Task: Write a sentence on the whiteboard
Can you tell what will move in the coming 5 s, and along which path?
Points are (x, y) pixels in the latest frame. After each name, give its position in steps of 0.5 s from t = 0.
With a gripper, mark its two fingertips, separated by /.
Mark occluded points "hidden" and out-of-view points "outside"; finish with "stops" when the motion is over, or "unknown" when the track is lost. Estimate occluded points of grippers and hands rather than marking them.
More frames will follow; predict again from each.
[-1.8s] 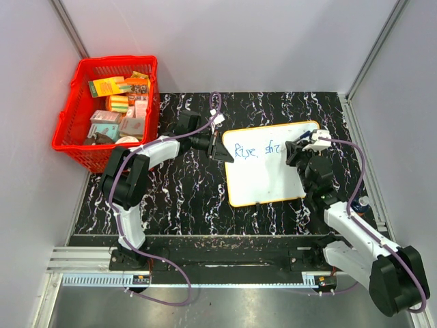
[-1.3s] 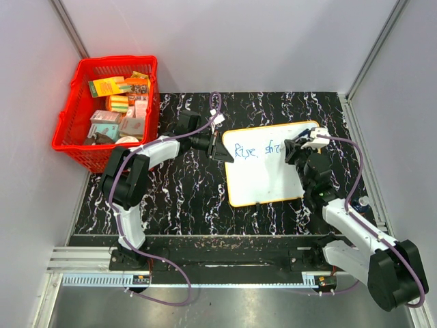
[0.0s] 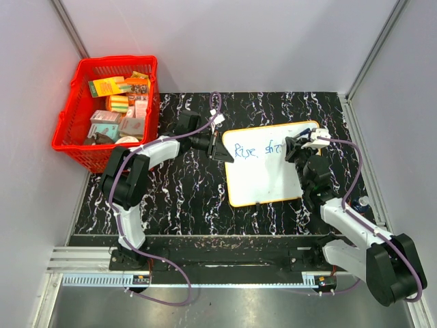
robot's right gripper: (289, 137)/(289, 137) (289, 141)/(289, 141) (289, 143)/(290, 143) (289, 137)/(289, 137) (291, 137)/(291, 137) (292, 140)/(292, 140) (293, 142)/(293, 142) (294, 137)/(295, 137) (294, 138)/(294, 138) (294, 138)/(294, 138) (298, 137)/(299, 137)

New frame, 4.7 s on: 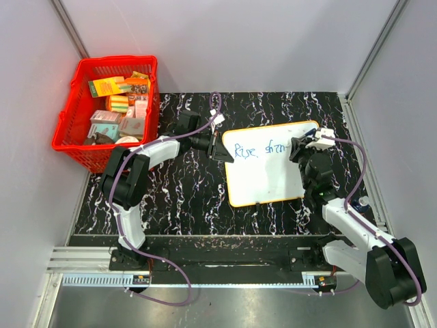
blue-capped marker: (302, 138) (303, 136) (303, 134) (301, 136) (302, 142) (306, 143) (310, 142) (299, 153) (274, 167) (252, 179) (271, 162)
robot's right gripper: (295, 138)/(295, 138) (299, 137)/(299, 137) (295, 133)/(296, 133) (292, 136)/(293, 136) (293, 142)/(293, 142) (298, 144)/(298, 144) (300, 142)/(301, 142) (290, 152)/(290, 152) (270, 165)/(270, 165) (242, 177)/(242, 177) (260, 166)/(261, 165)

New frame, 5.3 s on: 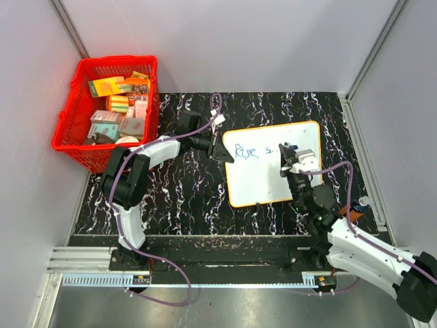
blue-capped marker: (287, 148) (278, 155) (271, 163) (264, 165) stops
robot's right gripper: (282, 143)/(282, 143) (276, 151)/(276, 151) (263, 161)/(264, 161) (257, 163)/(258, 163) (259, 161)/(259, 161) (259, 159)/(259, 159) (259, 160)/(259, 160) (259, 163)/(260, 163) stops

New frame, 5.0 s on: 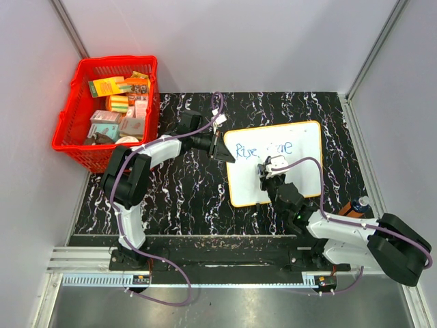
blue-capped marker: (265, 165) (266, 164) (266, 165) (273, 163) stops
robot's right gripper: (261, 163)/(261, 163) (263, 163)/(263, 163) (260, 165)/(260, 165) (266, 160)/(267, 160) (271, 162)/(271, 162) (266, 162)/(267, 162) (268, 158)/(268, 158) (266, 159)/(267, 159) (269, 159)/(269, 159) (269, 160)/(269, 160) (268, 163)/(269, 163)

